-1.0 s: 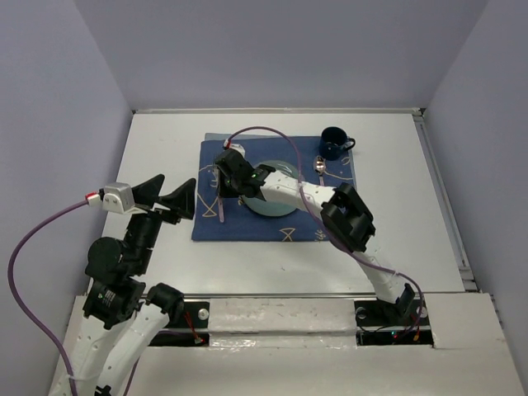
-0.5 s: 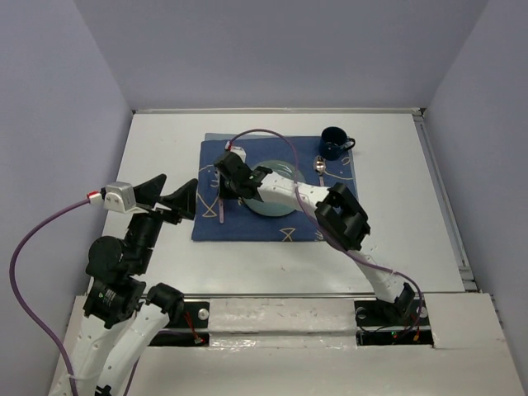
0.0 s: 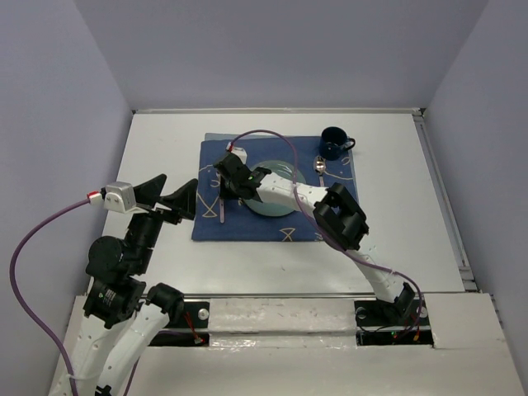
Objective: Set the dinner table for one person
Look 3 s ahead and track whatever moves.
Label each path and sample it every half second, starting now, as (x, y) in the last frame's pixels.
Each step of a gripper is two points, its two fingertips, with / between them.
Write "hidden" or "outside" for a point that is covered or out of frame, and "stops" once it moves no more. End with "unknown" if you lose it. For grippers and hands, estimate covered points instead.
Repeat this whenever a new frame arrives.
robot's right gripper: (221, 193)/(222, 194) (223, 189)/(223, 189) (221, 188)/(227, 188) (214, 184)/(238, 185) (256, 163)/(282, 158) (355, 181)/(378, 177) unknown

